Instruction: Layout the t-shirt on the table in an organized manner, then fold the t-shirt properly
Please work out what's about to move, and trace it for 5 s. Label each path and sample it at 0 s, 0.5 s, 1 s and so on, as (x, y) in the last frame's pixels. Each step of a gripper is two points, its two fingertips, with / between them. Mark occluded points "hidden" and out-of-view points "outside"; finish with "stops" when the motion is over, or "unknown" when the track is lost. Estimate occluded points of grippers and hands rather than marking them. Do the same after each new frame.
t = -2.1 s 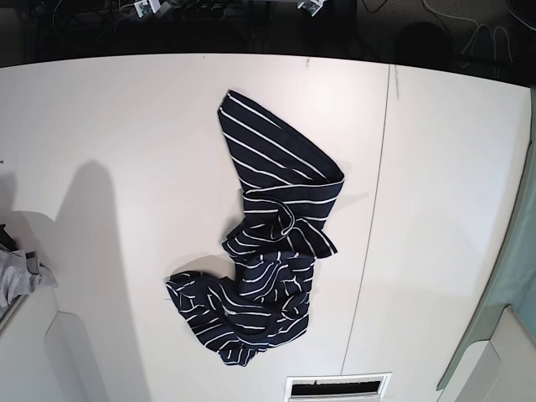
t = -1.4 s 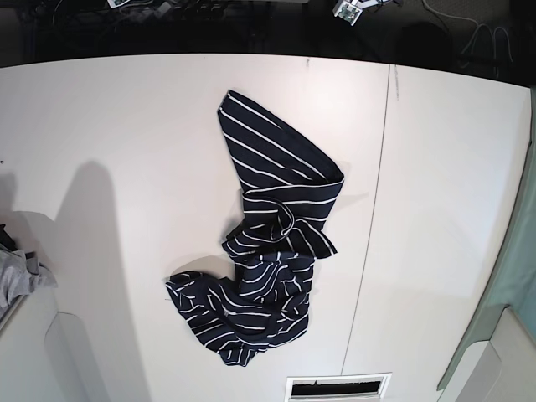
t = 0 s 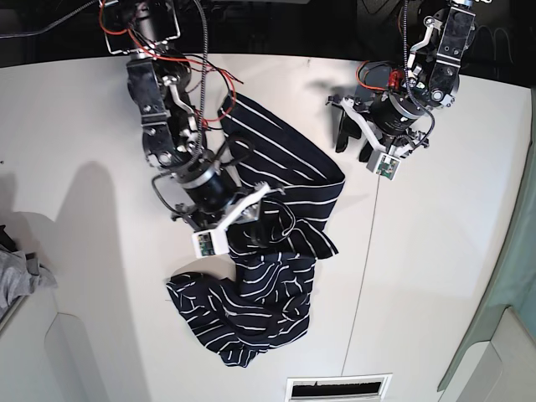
navy striped t-shirt: (266, 234) (266, 235) (266, 236) (258, 235) (218, 229) (177, 222) (157, 219) stops
robot's left gripper: (352, 165)/(327, 155) (362, 185)/(337, 177) (330, 180)/(329, 179) (386, 219)/(385, 219) (352, 198)/(333, 189) (333, 189)/(314, 178) (299, 164)/(283, 150) (246, 149)/(228, 134) (209, 131)/(191, 118) (185, 112)/(160, 94) (197, 135)/(171, 117)
robot's right gripper: (263, 249)/(245, 252) (281, 243)/(263, 245) (284, 255)/(283, 255) (264, 300)/(263, 301) (174, 281)/(173, 281) (121, 276)/(95, 272) (152, 211)/(128, 209) (153, 198)/(144, 196) (154, 253)/(153, 253) (179, 264)/(178, 264) (180, 263)/(179, 263)

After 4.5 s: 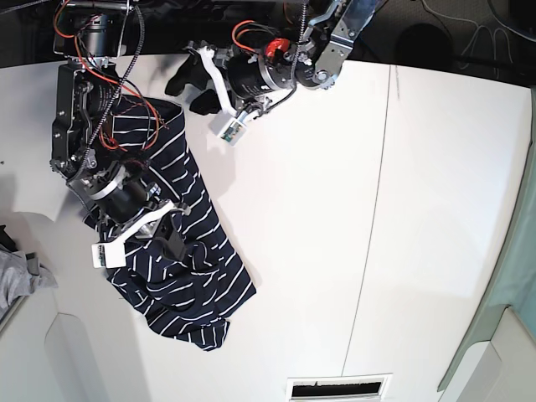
navy striped t-shirt: (157, 219) (157, 219) (157, 219) (157, 219) (157, 219) (180, 213) (200, 229) (195, 244) (178, 216) (164, 186) (159, 174)
robot's left gripper: (185, 112)/(160, 94) (197, 135)/(171, 117) (182, 139)/(155, 122) (181, 142)/(154, 125) (164, 135)/(163, 134) (222, 151)/(220, 150) (336, 268)/(335, 267) (304, 251)/(303, 249) (236, 118)/(232, 104) (275, 186)/(259, 163) (271, 210)/(254, 192)
robot's right gripper: (179, 264)/(178, 264) (180, 263)/(179, 263) (214, 262)/(213, 262) (213, 262)/(213, 262) (213, 262)/(213, 262) (198, 276)/(197, 276) (134, 312)/(133, 312) (52, 252)/(51, 252) (21, 178)/(20, 177) (24, 188)/(7, 181) (86, 271)/(62, 270)

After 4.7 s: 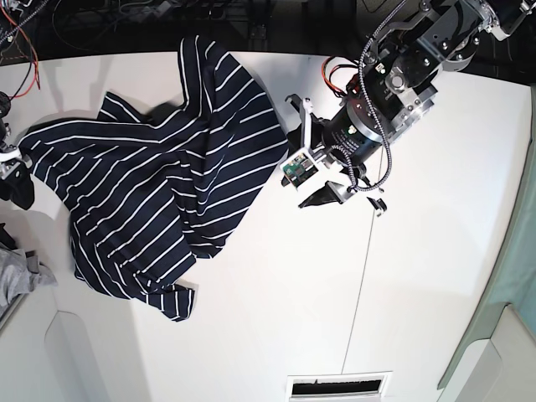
navy striped t-shirt: (159, 174) (159, 174) (159, 175) (164, 183) (170, 186) (170, 159) (170, 159) (171, 159) (173, 154) (173, 149) (170, 145)
robot's left gripper: (289, 199)/(271, 177) (265, 210)/(249, 194) (241, 202)/(227, 191) (284, 242)/(283, 241) (273, 184)/(272, 183) (259, 137)/(252, 124) (248, 222)/(234, 205) (161, 193)/(158, 190) (163, 186)/(163, 185) (185, 121)/(184, 120) (206, 176)/(199, 164)
robot's right gripper: (25, 214)/(8, 206) (127, 274)/(103, 275) (134, 255)/(134, 255) (93, 292)/(92, 292) (27, 221)/(27, 221) (51, 193)/(34, 188) (65, 277)/(46, 270) (137, 247)/(136, 247) (138, 301)/(137, 302) (62, 185)/(62, 185) (67, 181)/(42, 173)

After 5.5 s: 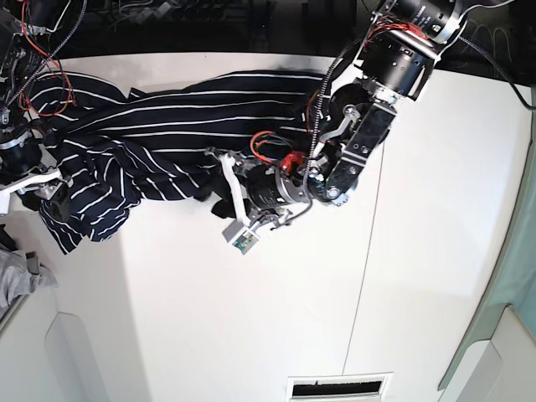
navy striped t-shirt: (166, 141) (166, 140) (166, 139) (166, 140) (173, 162) (183, 186) (184, 189) stops
robot's left gripper: (205, 214)/(186, 198) (186, 202)/(168, 185) (188, 200)/(174, 185) (193, 202)/(179, 184) (197, 230)/(195, 228) (261, 301)/(260, 299) (277, 275)/(264, 263) (301, 283)/(283, 269) (287, 189)/(284, 187) (264, 150)/(263, 150) (262, 163)/(262, 163)
robot's right gripper: (61, 224)/(37, 213) (80, 198)/(59, 186) (80, 198)/(59, 187) (80, 198)/(59, 187) (71, 192)/(70, 191) (50, 193)/(49, 193) (60, 197)/(46, 188) (46, 246)/(31, 235) (93, 259)/(93, 259) (152, 231)/(151, 231) (150, 231)/(149, 231)

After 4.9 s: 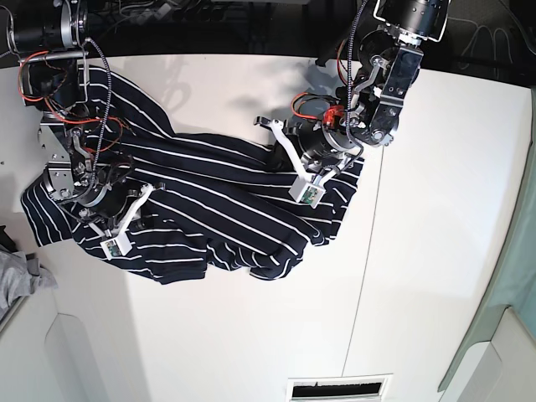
navy striped t-shirt: (183, 193) (183, 192) (187, 182) (206, 175) (229, 169) (230, 170) (232, 168) (234, 164) (236, 161) (236, 161) (230, 167)
robot's left gripper: (265, 166)/(264, 166) (255, 178)/(254, 178) (283, 156)/(283, 156) (379, 193)/(379, 192) (388, 225)/(388, 225) (355, 193)/(355, 193) (373, 185)/(372, 185) (426, 225)/(426, 224) (410, 210)/(410, 209) (363, 186)/(363, 186) (391, 183)/(390, 183)
robot's right gripper: (149, 231)/(149, 231) (150, 231)/(149, 231) (142, 227)/(142, 228) (112, 208)/(111, 208) (108, 183)/(108, 183) (132, 244)/(132, 244) (98, 229)/(98, 229) (95, 201)/(95, 201) (69, 197)/(69, 197) (104, 238)/(104, 238) (88, 225)/(88, 225)

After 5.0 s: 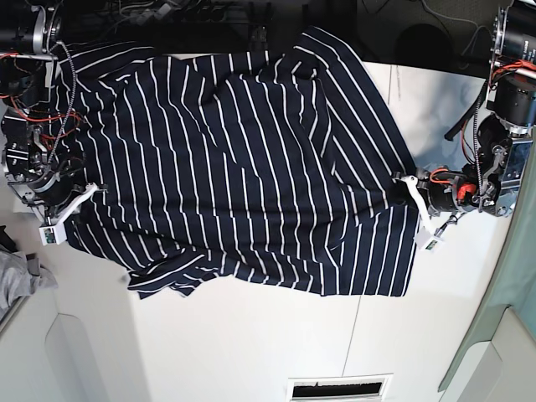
navy striped t-shirt: (230, 167) (239, 172) (241, 173) (244, 172) (250, 172) (250, 170) (250, 170) (248, 172) (246, 174) stops
robot's left gripper: (391, 183)/(390, 183) (413, 203)/(412, 203) (360, 239)/(360, 238) (295, 204)/(295, 203) (297, 204)/(296, 204) (288, 209)/(288, 208) (282, 211)/(281, 211) (281, 212)/(281, 212) (282, 194)/(282, 194) (281, 190)/(281, 190) (315, 228)/(314, 228)
robot's right gripper: (88, 225)/(88, 225) (76, 224)/(75, 224) (82, 276)/(66, 270) (117, 249)/(100, 245) (124, 201)/(107, 198) (98, 265)/(80, 260) (126, 245)/(111, 239) (143, 249)/(142, 249) (122, 336)/(122, 336) (93, 297)/(74, 290) (90, 245)/(90, 245)

